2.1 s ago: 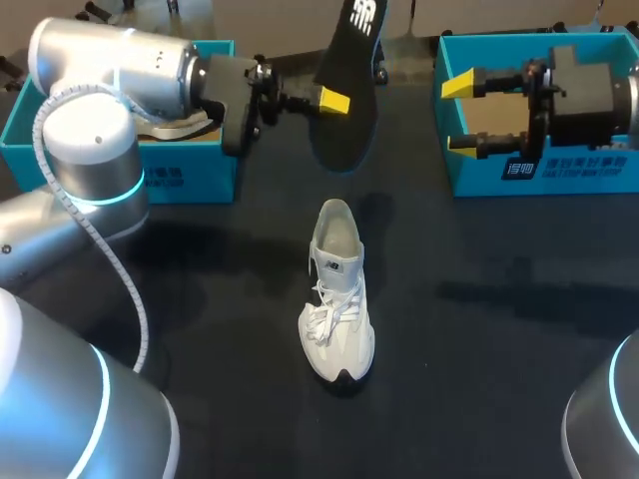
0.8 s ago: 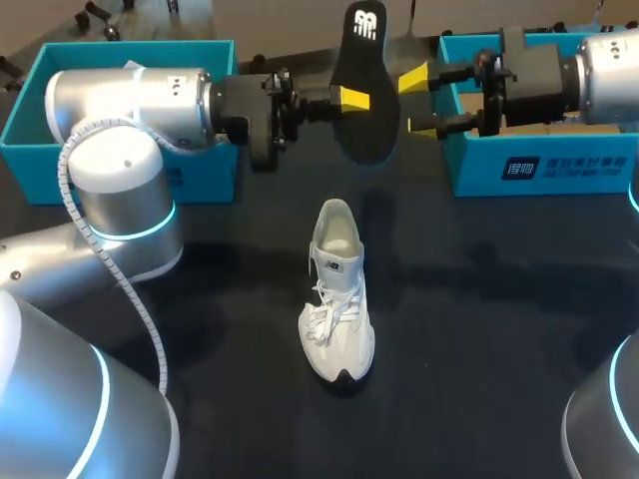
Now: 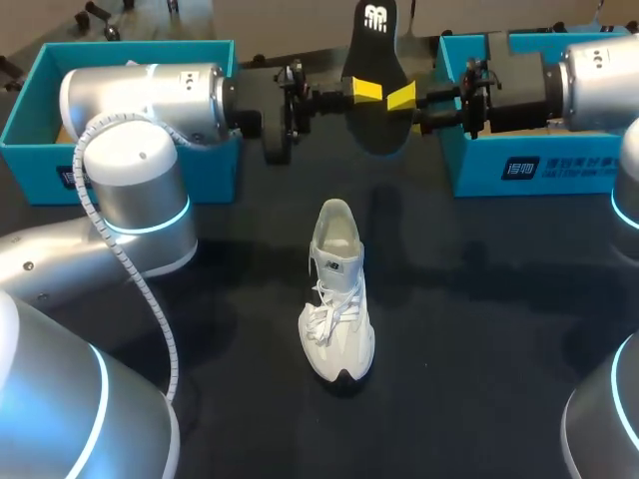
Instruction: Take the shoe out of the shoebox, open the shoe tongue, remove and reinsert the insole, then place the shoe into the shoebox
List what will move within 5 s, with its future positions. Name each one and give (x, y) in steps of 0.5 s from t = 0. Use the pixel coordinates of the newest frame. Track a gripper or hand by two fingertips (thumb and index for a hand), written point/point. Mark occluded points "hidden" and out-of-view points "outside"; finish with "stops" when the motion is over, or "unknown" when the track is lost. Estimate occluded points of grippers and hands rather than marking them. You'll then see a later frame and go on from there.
black insole with white logo: (377, 80) (381, 80) (381, 82) (381, 84) (386, 89) (394, 81) (396, 62) (386, 42) (382, 42) (381, 43) (370, 49)
robot's left gripper: (382, 94)/(381, 97) (385, 96)/(384, 98) (385, 97)/(385, 100) (385, 99)/(385, 101) (380, 83)/(378, 107) (349, 82)/(344, 117) (317, 85)/(305, 132) (302, 105)/(285, 158) (302, 107)/(285, 160) (300, 107)/(284, 160) (281, 145)/(264, 197)
robot's right gripper: (388, 106)/(392, 119) (388, 109)/(390, 116) (390, 110)/(391, 113) (391, 110)/(392, 112) (394, 110)/(394, 112) (403, 111)/(404, 113) (409, 90)/(410, 91) (396, 69)/(397, 69) (394, 74)/(395, 74) (394, 74)/(395, 74) (385, 91)/(386, 90)

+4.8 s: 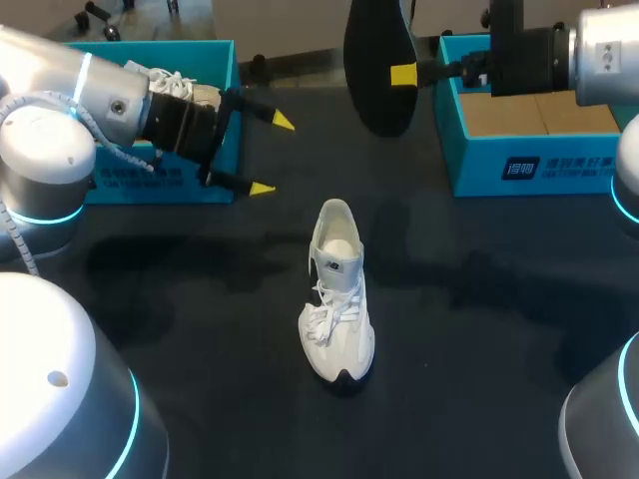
black insole with white logo: (379, 45) (355, 55) (350, 56) (346, 83) (345, 106) (344, 127) (340, 145) (341, 147) (338, 165) (338, 180) (338, 190)
robot's left gripper: (290, 132)/(273, 185) (271, 157)/(254, 208) (278, 180)/(261, 228) (279, 189)/(267, 239) (283, 202)/(274, 252) (292, 200)/(286, 250) (297, 208)/(293, 257) stops
robot's right gripper: (392, 77)/(393, 77) (371, 101)/(371, 100) (365, 99)/(366, 98) (361, 136)/(362, 136) (355, 159)/(356, 158) (353, 171)/(354, 170) (348, 189)/(348, 189) (349, 191)/(349, 190) (346, 207)/(347, 206) (347, 220)/(348, 219) (342, 237)/(342, 236)

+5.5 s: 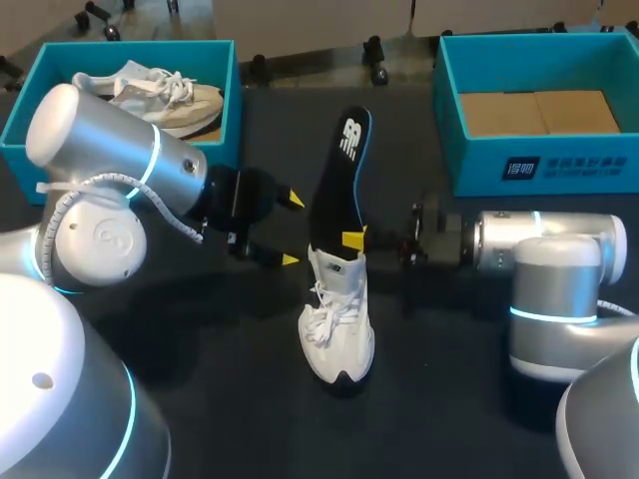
black insole with white logo: (338, 199) (337, 201) (337, 204) (334, 202) (336, 202) (336, 202) (338, 209) (338, 209) (338, 209) (338, 210) (337, 216)

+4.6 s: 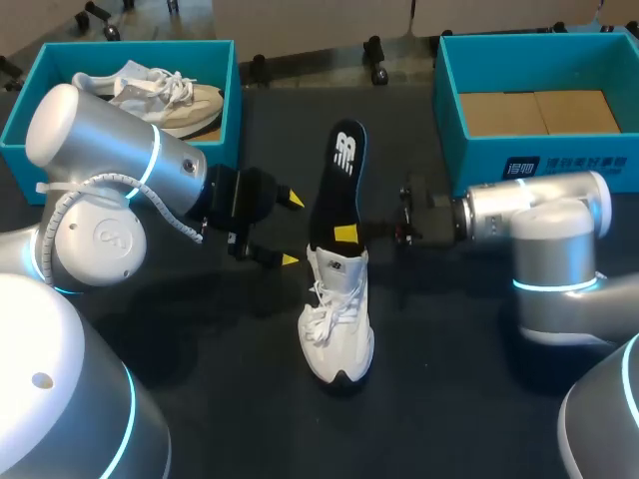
black insole with white logo: (337, 211) (336, 218) (337, 216) (336, 223) (335, 231) (335, 238) (335, 246) (336, 257) (336, 259) (335, 266) (335, 271)
robot's right gripper: (335, 236)/(335, 235) (336, 244)/(336, 243) (335, 230)/(336, 226) (333, 229)/(333, 228) (331, 245)/(331, 244) (336, 223)/(337, 221) (333, 235)/(333, 234) (331, 252)/(331, 252) (335, 230)/(336, 227) (330, 241)/(331, 240) (329, 244)/(331, 242)

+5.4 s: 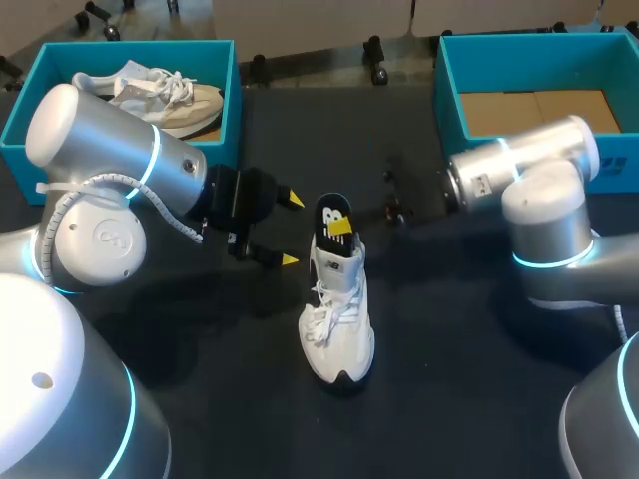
black insole with white logo: (335, 275) (336, 283) (337, 290) stops
robot's left gripper: (298, 210)/(294, 259) (298, 210)/(294, 259) (298, 210)/(294, 259) (298, 210)/(294, 259) (298, 210)/(294, 259) (298, 210)/(294, 259) (298, 210)/(294, 259) (298, 210)/(294, 259) (294, 202)/(289, 251) (277, 189)/(265, 237) (241, 166)/(226, 213)
robot's right gripper: (329, 230)/(330, 230) (326, 250)/(326, 250) (328, 244)/(329, 242) (326, 236)/(326, 236) (324, 243)/(325, 242) (323, 228)/(328, 222) (335, 209)/(337, 207) (343, 208)/(343, 208) (348, 209)/(348, 209) (340, 214)/(340, 214) (341, 217)/(341, 217)

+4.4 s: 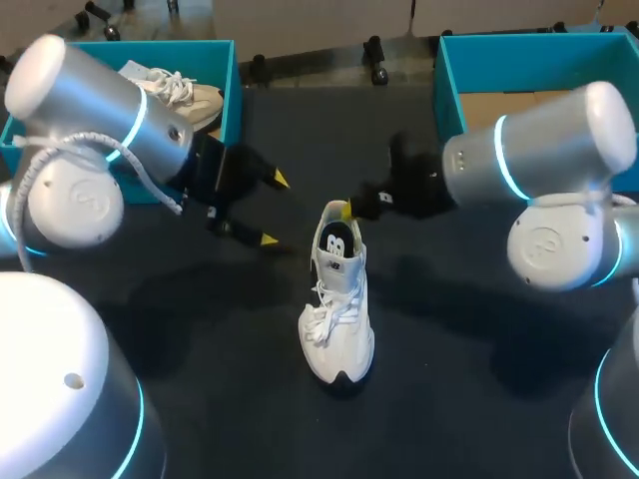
hand on the left: outside outside outside outside outside outside outside (416, 14)/(427, 24) (266, 23)/(275, 35) (146, 37)/(155, 49) (205, 27)/(219, 34)
robot's left gripper: (282, 190)/(273, 239) (245, 172)/(230, 219) (226, 149)/(213, 197) (222, 139)/(208, 187) (210, 131)/(195, 180) stops
robot's right gripper: (342, 216)/(342, 216) (339, 214)/(339, 214) (338, 235)/(338, 235) (335, 235)/(335, 235) (334, 243)/(334, 243) (335, 250)/(335, 250) (336, 261)/(336, 261) (327, 243)/(327, 243) (333, 249)/(333, 249) (329, 252)/(329, 252) (324, 249)/(324, 249)

